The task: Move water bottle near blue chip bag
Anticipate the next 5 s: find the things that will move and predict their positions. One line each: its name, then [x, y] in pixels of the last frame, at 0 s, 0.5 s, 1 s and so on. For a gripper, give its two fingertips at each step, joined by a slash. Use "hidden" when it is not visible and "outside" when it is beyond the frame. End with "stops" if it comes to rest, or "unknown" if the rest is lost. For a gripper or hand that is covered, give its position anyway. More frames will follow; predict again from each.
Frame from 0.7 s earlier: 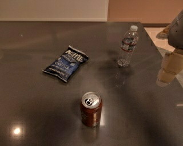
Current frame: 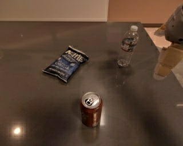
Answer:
clear plastic water bottle: [128, 47] [128, 47] [128, 47] [128, 47] [128, 47] [128, 47] [127, 46] [125, 44] [116, 44] [107, 46] [99, 50]
robot gripper: [157, 78]/[155, 34] [152, 68]/[152, 30] [146, 59]/[149, 27] [141, 53]/[145, 25] [135, 52]/[140, 27] [131, 51]/[134, 31] [127, 49]/[130, 35] [122, 46]/[125, 38] [114, 45]/[117, 37] [105, 47]/[108, 39] [98, 52]/[100, 43]

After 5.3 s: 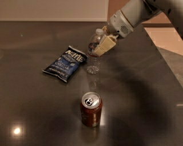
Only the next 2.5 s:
clear plastic water bottle: [95, 52] [91, 54] [89, 55] [87, 55] [86, 55] [85, 55]
robot gripper: [94, 54]/[96, 45] [90, 55]/[92, 47] [88, 57]/[89, 48] [86, 57]/[87, 49] [88, 61]/[84, 44] [91, 65]/[82, 39]

